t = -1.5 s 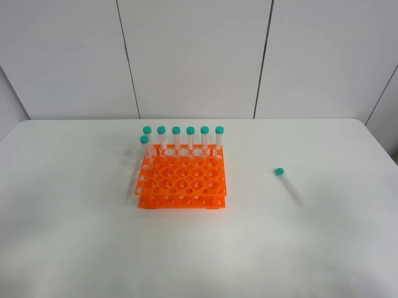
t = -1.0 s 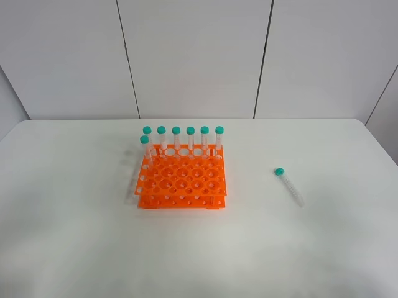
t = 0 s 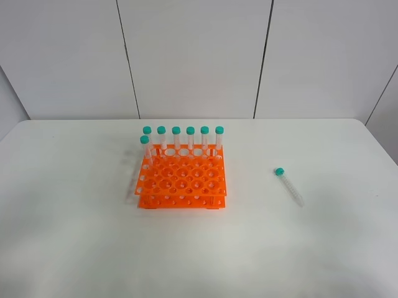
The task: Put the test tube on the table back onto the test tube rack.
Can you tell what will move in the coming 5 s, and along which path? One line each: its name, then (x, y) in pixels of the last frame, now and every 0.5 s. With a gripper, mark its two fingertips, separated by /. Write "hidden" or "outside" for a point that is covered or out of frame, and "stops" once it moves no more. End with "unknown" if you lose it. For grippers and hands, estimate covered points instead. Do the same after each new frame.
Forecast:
right gripper: outside outside outside outside outside (307, 150)/(310, 142) (302, 169)/(310, 163) (296, 185)/(308, 181) (292, 187)/(306, 185) (291, 194)/(306, 193) (290, 199)/(305, 199)

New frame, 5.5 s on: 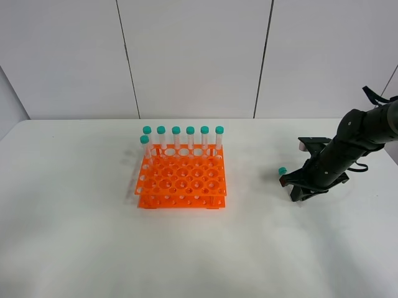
clear test tube with teal cap: (292, 186) (292, 172) (283, 110) (235, 72) (215, 86) (206, 110) (207, 123) stops
right gripper: (294, 199)/(302, 198) (295, 186)/(303, 183) (288, 121)/(294, 115) (238, 92)/(247, 84) (215, 109)/(226, 101) (204, 133)/(215, 126) (205, 147)/(216, 138) stops

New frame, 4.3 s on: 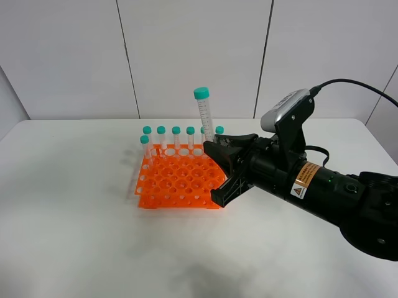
left gripper: outside outside outside (121, 72)/(117, 71) (156, 90)/(152, 88) (194, 95)/(189, 93) (200, 97)/(195, 95) (203, 102)/(198, 100) (208, 108)/(204, 105) (211, 108)/(206, 105) (211, 107)/(207, 103)

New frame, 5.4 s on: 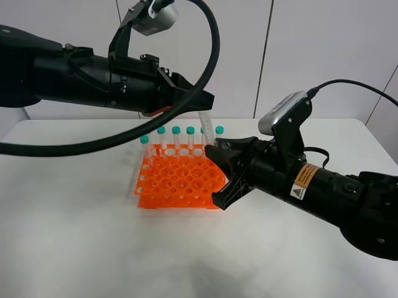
clear test tube with teal cap: (206, 127) (204, 126) (202, 123) (200, 121) (202, 123) stops
left gripper: (212, 103)/(208, 100) (214, 99)/(210, 96) (211, 95)/(206, 92) (208, 93)/(204, 90) (210, 94)/(206, 92) stops
right gripper: (206, 150)/(217, 142) (198, 159)/(213, 146) (204, 157)/(218, 146) (209, 165)/(222, 155) (238, 165)/(251, 156) (276, 164)/(289, 157) (297, 161)/(309, 160) (312, 159)/(323, 163) (319, 160)/(330, 164) (334, 161)/(343, 164) (348, 160)/(357, 163)

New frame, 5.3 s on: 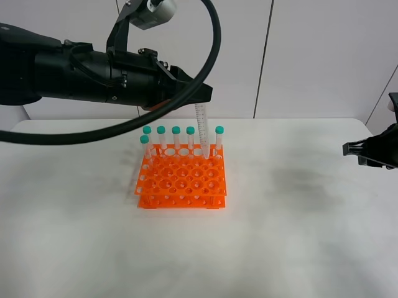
right gripper: (359, 161)/(368, 164) (364, 144)/(378, 148) outside outside outside outside outside outside outside outside outside

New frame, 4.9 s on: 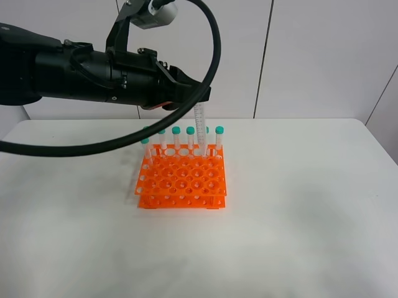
clear test tube with teal cap: (200, 123) (181, 131) (171, 133) (175, 133) (162, 126) (156, 134) (158, 138) (160, 140) (161, 145) (163, 149) (165, 155)
left gripper: (209, 94)/(205, 92) (193, 108)/(189, 104) (188, 115)/(183, 109) (191, 115)/(186, 112) (175, 107)/(170, 104) (170, 114)/(166, 112) (172, 119)/(167, 116) (173, 122)/(168, 119) (173, 127)/(168, 124) (175, 132)/(170, 129) (179, 140)/(173, 136)

